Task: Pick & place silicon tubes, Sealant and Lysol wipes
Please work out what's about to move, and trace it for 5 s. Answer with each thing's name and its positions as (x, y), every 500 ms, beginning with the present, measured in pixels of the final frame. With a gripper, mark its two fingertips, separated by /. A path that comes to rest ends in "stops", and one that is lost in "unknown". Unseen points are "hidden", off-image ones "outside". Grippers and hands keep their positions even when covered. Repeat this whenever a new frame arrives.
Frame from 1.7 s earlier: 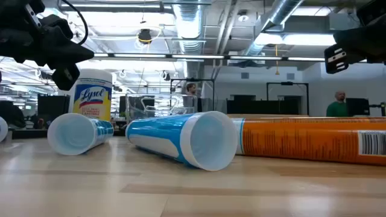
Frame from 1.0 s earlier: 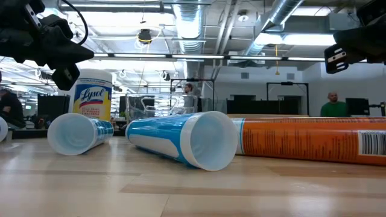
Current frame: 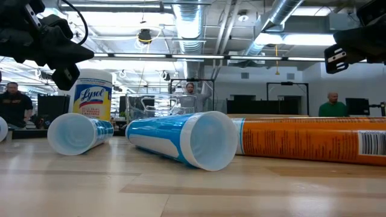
robot's right gripper: (334, 39)/(334, 39) (334, 39)/(334, 39) (333, 30)/(333, 30) outside outside outside (271, 11)/(271, 11) (348, 26)/(348, 26) (326, 44)/(326, 44) (293, 87)/(294, 88) (281, 82)/(295, 94)

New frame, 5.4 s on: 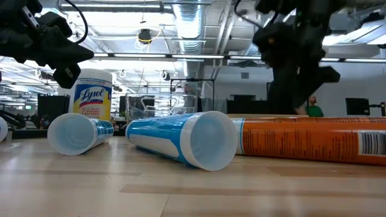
orange sealant tube: hidden hidden hidden hidden hidden hidden hidden hidden (296, 119) (290, 104) (280, 76)
blue and white silicone tube: (182, 139) (182, 139) (177, 140) (173, 140) (174, 140) (176, 140) stops
robot's right gripper: (277, 99)/(293, 108) (277, 134)/(293, 139) (276, 139)/(292, 143) (273, 137)/(288, 141) (271, 136)/(287, 141) (267, 136)/(292, 143) (262, 136)/(290, 144) (270, 149)/(295, 153) (272, 147)/(287, 149) (250, 111)/(265, 115) (260, 62)/(273, 64)

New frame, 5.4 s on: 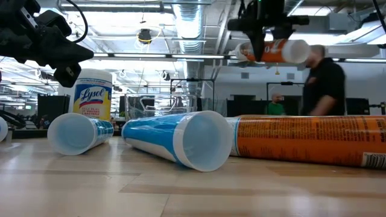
orange sealant tube: (272, 51) (266, 80) (271, 100) (279, 112) (283, 121) (285, 126) stops
robot's right gripper: (259, 62)/(272, 60) (252, 82)/(265, 80) (261, 106)/(274, 103) (268, 119)/(280, 115) (269, 126)/(282, 123) (272, 129)/(287, 125) (271, 130)/(285, 125) (270, 131)/(286, 126) (270, 119)/(286, 112) (294, 89)/(311, 82) (368, 62)/outside

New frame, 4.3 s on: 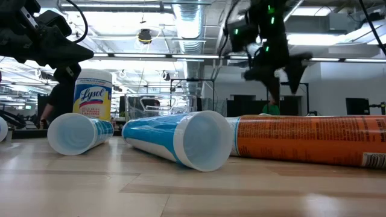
orange sealant tube: hidden hidden hidden hidden hidden hidden hidden (350, 22) (301, 50) (262, 71) (258, 94)
robot's right gripper: (277, 102)/(293, 95) (337, 69)/(369, 62) outside (384, 109)/outside (374, 161)/outside (380, 162)/outside (380, 121)/outside (315, 48)/(341, 47) (273, 59)/(289, 59) (244, 71)/(256, 72) (239, 93)/(250, 92)

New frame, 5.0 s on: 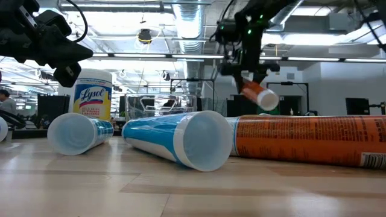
orange sealant tube: (258, 94) (261, 103) (265, 111) (268, 120) (272, 127) (273, 128) (273, 128) (273, 128) (273, 128) (273, 128) hidden
robot's right gripper: (239, 93)/(250, 92) (241, 115)/(251, 113) (247, 117)/(259, 114) (251, 121)/(263, 117) (250, 121)/(264, 116) (244, 82)/(258, 80) (247, 29)/(258, 39) (239, 18)/(248, 38) (250, 71)/(256, 89) (253, 104)/(260, 115) (250, 146)/(257, 146)

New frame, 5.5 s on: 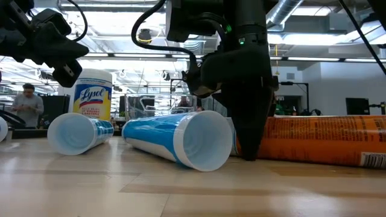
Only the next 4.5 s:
orange sealant tube: hidden hidden (289, 128) (289, 128) (289, 128) (289, 128) (289, 128) (291, 128) (295, 128) (299, 128)
orange sealant tube: hidden hidden (273, 128) (273, 128) (273, 128) (273, 128) (274, 128) (275, 128) (279, 128) (283, 128)
orange sealant tube: (306, 139) (303, 93) (291, 35) (268, 33) (248, 74) (248, 101) (249, 118) (252, 125) (257, 127) (263, 128)
robot's right gripper: (253, 160)/(259, 155) (255, 121)/(261, 123) (248, 35)/(260, 47) (239, 35)/(251, 42) (224, 70)/(235, 73) (228, 100)/(239, 100) (229, 115)/(241, 113) (231, 119)/(245, 116) (231, 119)/(246, 116) (240, 105)/(254, 100)

